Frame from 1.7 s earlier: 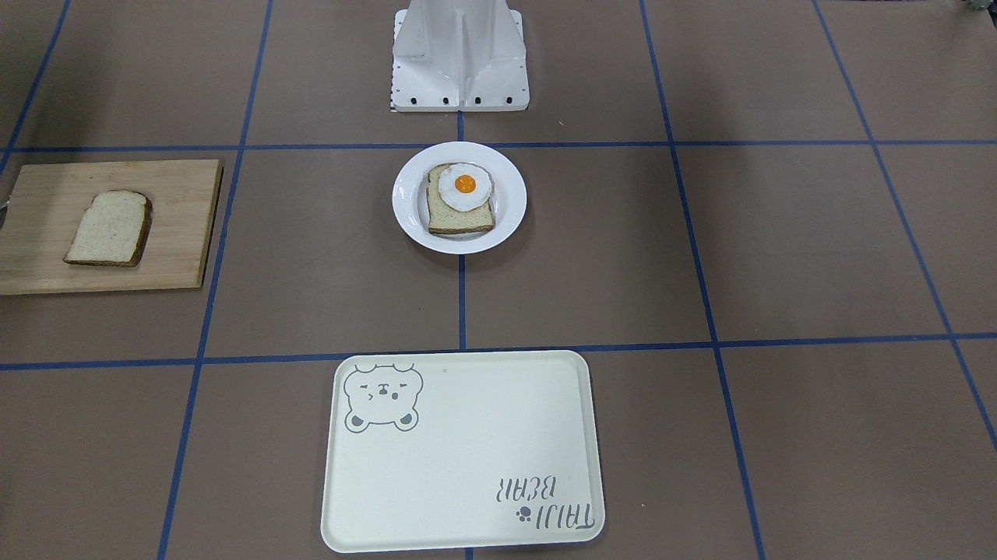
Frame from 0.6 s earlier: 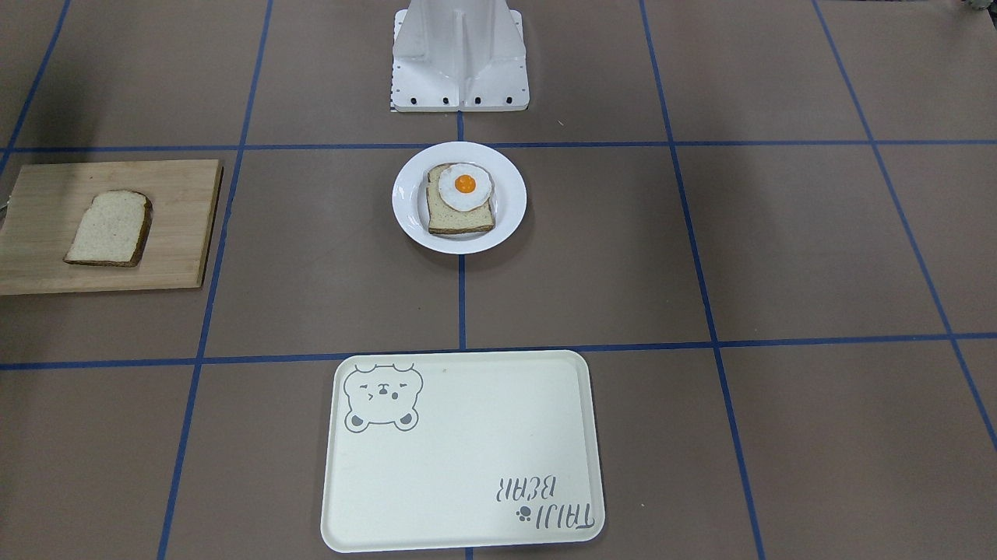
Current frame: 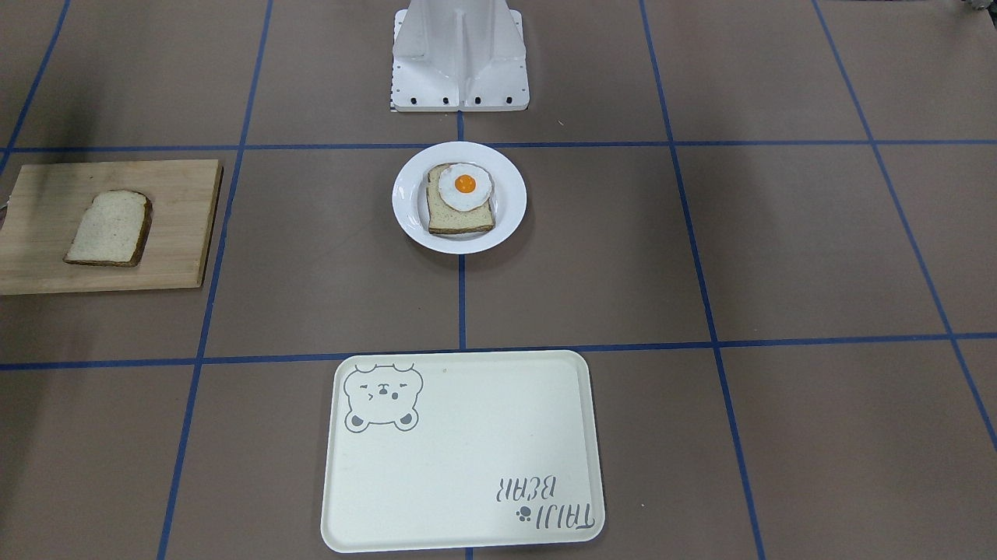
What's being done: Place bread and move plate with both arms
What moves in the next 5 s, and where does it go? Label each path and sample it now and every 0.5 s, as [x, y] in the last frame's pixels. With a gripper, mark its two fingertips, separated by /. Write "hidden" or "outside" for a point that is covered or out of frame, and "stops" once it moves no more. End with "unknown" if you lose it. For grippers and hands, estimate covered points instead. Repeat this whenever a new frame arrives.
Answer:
plain bread slice: [109, 227] [109, 227] [109, 227] [109, 227] [111, 225] [117, 221] [154, 223] [203, 229] [252, 235] [340, 215] [447, 183]
robot's right gripper: [14, 227]/outside [76, 248]/[33, 251] [92, 249]/[56, 252] [97, 246]/[65, 249] [89, 247]/[82, 248] [89, 239]/[87, 240] [58, 224]/[57, 224] [65, 231]/[64, 232] [184, 252]/[183, 252] [324, 227]/[323, 227] [439, 184]/[437, 184]

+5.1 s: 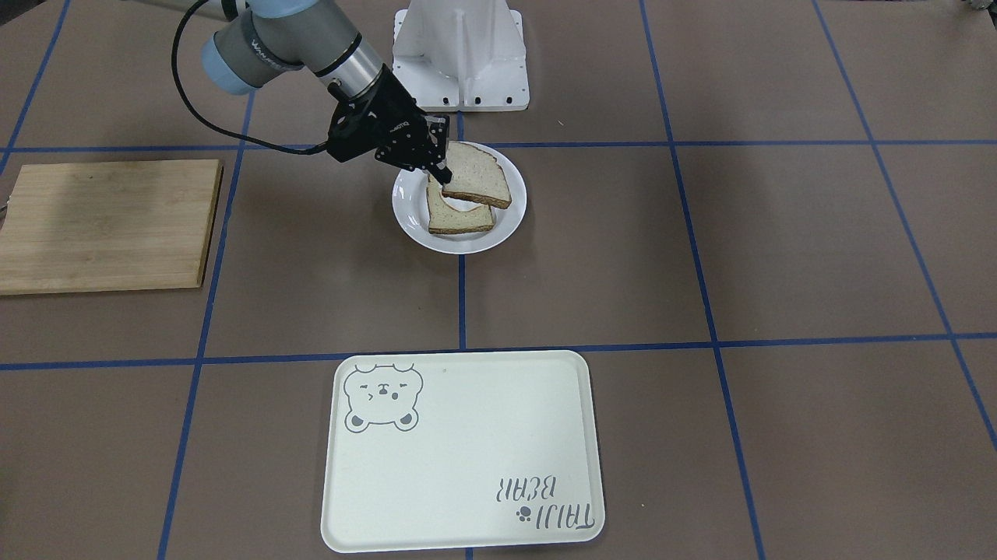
plain bread slice: [475, 174] [467, 180] [460, 185] stops
robot's left gripper: outside outside outside outside outside/[954, 195] [805, 230]/[756, 204] [654, 213]/[612, 190] [582, 200]/[548, 179] [542, 180]/[512, 161] [514, 167]/[499, 157] [507, 166]/[494, 157]
robot's right gripper: [447, 180]/[446, 181] [439, 191]/[437, 191] [433, 198]/[425, 200] [394, 222]/[344, 231] [219, 278]/[154, 284] outside outside outside stops

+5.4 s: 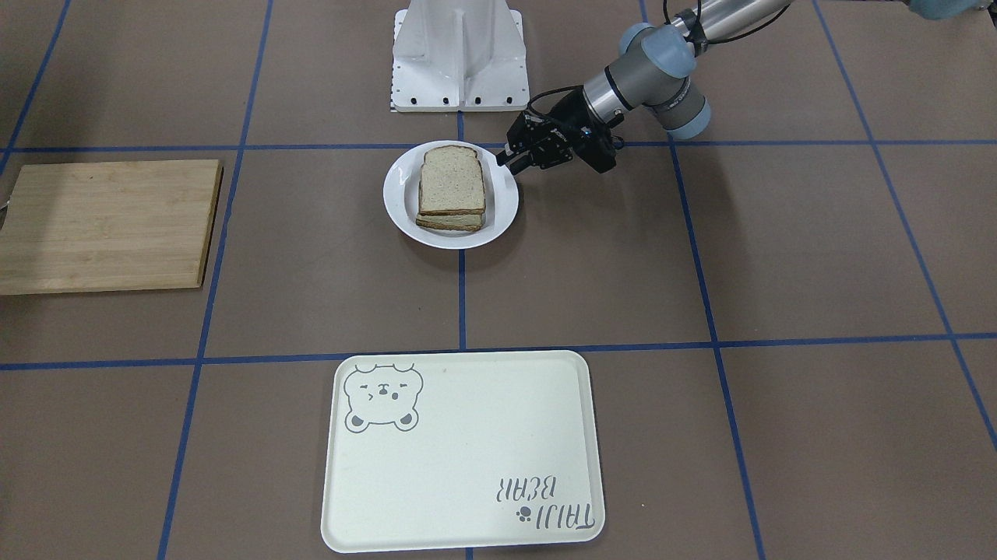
plain bread slice: [452, 182] [450, 183] [448, 183] [447, 184] [442, 183] [432, 181] [422, 192] [430, 264] [440, 336] [452, 406] [459, 456]
white round plate: [450, 194] [449, 195] [447, 196] [447, 196] [443, 196] [434, 195] [425, 203] [435, 272] [446, 341] [460, 410] [470, 459]
bread slice with fried egg: [450, 196] [449, 197] [447, 197] [447, 198] [443, 198] [434, 196] [426, 205] [436, 274] [448, 342] [461, 409] [470, 457]
robot's left gripper: [507, 171]/[494, 163] [511, 180]/[498, 171] [508, 191]/[496, 183] [499, 198]/[487, 192] [495, 198]/[487, 194] [483, 190]/[481, 189] [473, 183]/[471, 182] [473, 221]/[471, 220] [503, 326]/[502, 327] [514, 391]/[513, 392] [506, 404]/[505, 405]

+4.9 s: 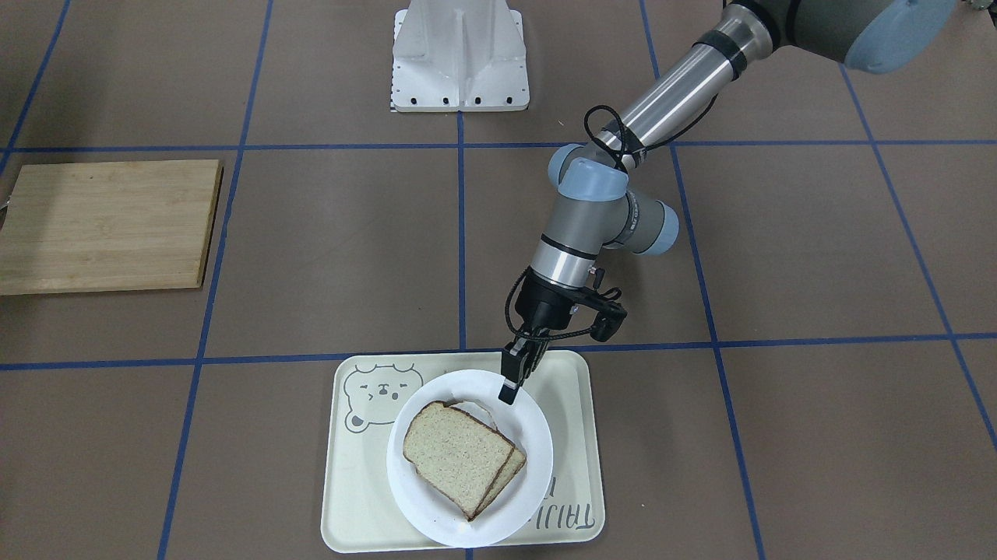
robot's left gripper: [507, 403]/[506, 404] [505, 402]/[502, 405] [529, 373]/[502, 381] [559, 332]/[513, 332] [645, 301]/[582, 291] [852, 304]/[781, 284] outside/[942, 246] outside/[995, 217] outside stops

